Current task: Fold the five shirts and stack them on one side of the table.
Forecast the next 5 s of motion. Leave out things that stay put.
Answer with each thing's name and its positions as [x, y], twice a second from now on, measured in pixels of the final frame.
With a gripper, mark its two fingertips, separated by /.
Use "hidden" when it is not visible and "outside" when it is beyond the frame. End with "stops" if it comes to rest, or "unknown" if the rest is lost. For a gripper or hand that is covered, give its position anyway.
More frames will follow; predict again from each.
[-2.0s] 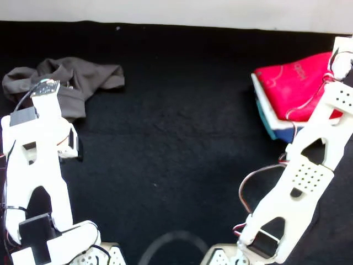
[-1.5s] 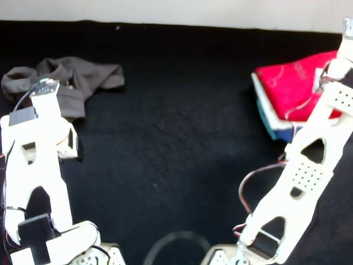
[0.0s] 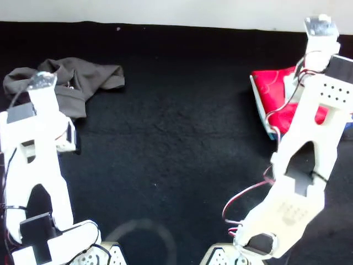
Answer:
grey printed T-shirt: [60, 89] [60, 89] [61, 88] [67, 78] [99, 87] [132, 120] [117, 131] [104, 131] [91, 131] [88, 131] [95, 129]
left gripper: [70, 148]/[63, 148] [62, 117]/[41, 118] [57, 104]/[42, 106] [62, 81]/[55, 82] [92, 72]/[86, 72] [109, 94]/[103, 93] [75, 106]/[69, 107] [52, 112]/[47, 113] [30, 118]/[24, 120] [30, 121]/[24, 123] [44, 118]/[33, 121]
right gripper: [291, 96]/[302, 99] [261, 132]/[272, 133] [245, 167]/[255, 166] [243, 173]/[253, 171] [243, 169]/[253, 167] [240, 165]/[250, 163] [217, 162]/[226, 160] [166, 165]/[174, 162] [116, 167]/[122, 163] [120, 149]/[125, 145] [142, 118]/[147, 115]

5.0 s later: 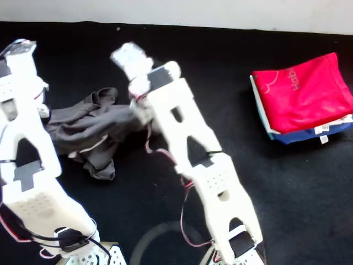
grey printed T-shirt: [95, 129] [122, 128] [139, 127] [141, 126] [141, 126] [140, 126] [140, 124] [140, 122] [140, 120] [145, 117] [151, 113]
left gripper: [44, 118]/[33, 121] [81, 126]/[61, 121] [109, 139]/[86, 128] [118, 151]/[101, 141] [120, 149]/[109, 142] [121, 142]/[116, 139] [121, 131]/[116, 129] [118, 118]/[114, 115] [115, 105]/[111, 102] [98, 91]/[93, 89] [77, 77]/[71, 75]
right gripper: [142, 118]/[147, 115] [186, 103]/[191, 101] [218, 93]/[222, 91] [225, 91]/[229, 89] [225, 91]/[229, 89] [225, 91]/[229, 89] [225, 89]/[230, 88] [227, 82]/[232, 81] [229, 75]/[233, 74] [233, 65]/[238, 64] [239, 53]/[244, 52]

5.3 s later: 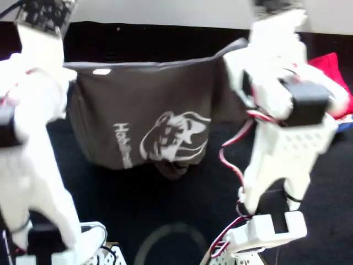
grey printed T-shirt: [154, 112] [156, 127] [158, 143] [161, 157] [162, 158] [162, 158] [162, 158] [167, 151] [164, 137] [182, 118] [206, 117]
left gripper: [64, 68]/[58, 67] [74, 98]/[69, 96] [84, 127]/[80, 125] [93, 150]/[88, 148] [93, 150]/[88, 148] [93, 150]/[88, 148] [93, 150]/[88, 148] [89, 136]/[85, 134] [79, 109]/[75, 107] [58, 85]/[53, 83] [52, 85]/[47, 83]
right gripper: [242, 46]/[247, 45] [234, 100]/[240, 98] [227, 154]/[232, 152] [221, 199]/[232, 193] [230, 189]/[246, 181] [234, 185]/[245, 179] [236, 182]/[242, 180] [261, 136]/[267, 135] [265, 88]/[270, 87] [301, 37]/[307, 36] [343, 29]/[349, 29]

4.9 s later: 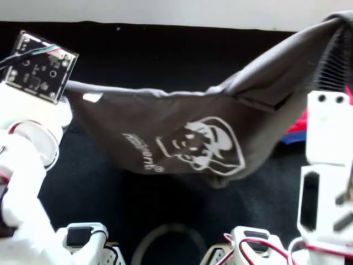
grey printed T-shirt: [202, 115] [218, 127] [212, 150] [192, 169] [169, 129] [164, 113] [164, 127] [165, 129] [169, 133] [172, 137] [172, 140]
left gripper: [53, 86]/[47, 84] [45, 83]/[40, 81] [21, 90]/[15, 88] [18, 101]/[13, 98] [51, 67]/[46, 66] [58, 47]/[53, 45] [76, 76]/[72, 74] [86, 110]/[82, 108] [86, 130]/[81, 128] [85, 150]/[81, 148] [85, 161]/[81, 159]
right gripper: [341, 22]/[347, 22] [351, 50]/[352, 50] outside outside [274, 15]/[279, 15] [257, 19]/[263, 18] [225, 59]/[231, 58] [216, 88]/[222, 87] [230, 92]/[236, 91] [244, 95]/[249, 94] [248, 117]/[254, 116]

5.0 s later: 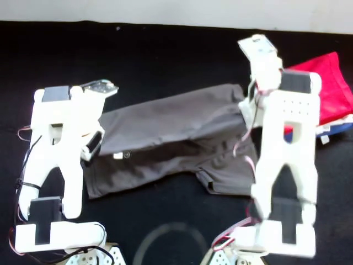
grey printed T-shirt: [172, 140] [172, 142] [173, 143] [173, 144] [173, 144] [173, 144] [172, 140] [167, 128] stops
left gripper: [85, 161]/[81, 159] [87, 173]/[82, 171] [89, 180]/[85, 178] [91, 185]/[83, 180] [89, 174]/[74, 166] [90, 149]/[75, 142] [96, 130]/[84, 126] [90, 112]/[84, 111] [84, 102]/[73, 101] [81, 115]/[69, 114] [80, 141]/[72, 140]
right gripper: [248, 117]/[254, 116] [248, 156]/[254, 155] [248, 171]/[254, 170] [248, 180]/[256, 178] [246, 166]/[261, 164] [235, 137]/[253, 134] [222, 122]/[236, 119] [222, 111]/[229, 110] [219, 112]/[231, 109] [213, 126]/[226, 123] [206, 150]/[214, 147]

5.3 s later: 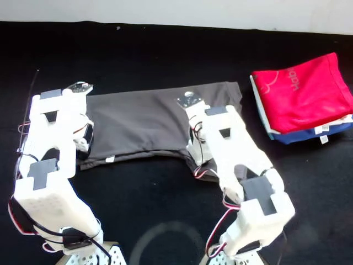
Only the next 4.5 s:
left gripper: [79, 157]/[74, 156] [78, 157]/[72, 156] [80, 159]/[74, 158] [80, 153]/[74, 152] [83, 148]/[77, 147] [85, 158]/[79, 157] stops
right gripper: [202, 163]/[207, 161] [180, 158]/[185, 155] [169, 168]/[174, 165] [166, 162]/[172, 159] [164, 158]/[170, 155] [179, 146]/[184, 142] [207, 165]/[214, 160] [212, 170]/[217, 166] [217, 163]/[222, 160] [232, 158]/[237, 155]

